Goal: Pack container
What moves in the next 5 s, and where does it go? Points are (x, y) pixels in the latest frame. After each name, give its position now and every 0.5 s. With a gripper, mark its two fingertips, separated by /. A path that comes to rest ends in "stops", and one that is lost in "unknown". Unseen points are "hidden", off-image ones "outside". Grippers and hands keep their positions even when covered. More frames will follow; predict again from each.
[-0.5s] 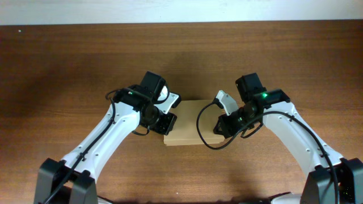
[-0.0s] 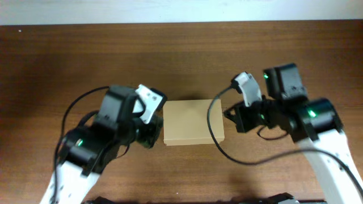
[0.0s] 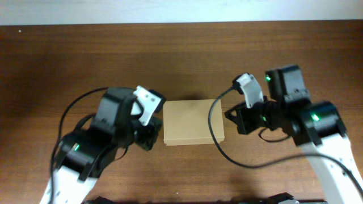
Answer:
robot's left gripper: (161, 123)/(161, 123) (154, 132)/(155, 132) (142, 123)/(169, 142) (141, 123)/(168, 143) (109, 131)/(142, 148) (120, 137)/(148, 150) (126, 138)/(152, 152) stops
robot's right gripper: (227, 115)/(227, 115) (247, 140)/(247, 140) (241, 169)/(268, 152) (241, 169)/(268, 152) (241, 169)/(268, 152) (241, 169)/(268, 152) (241, 169)/(268, 152) (241, 169)/(268, 152) (247, 153)/(277, 135) (236, 154)/(263, 140) (229, 152)/(254, 139)

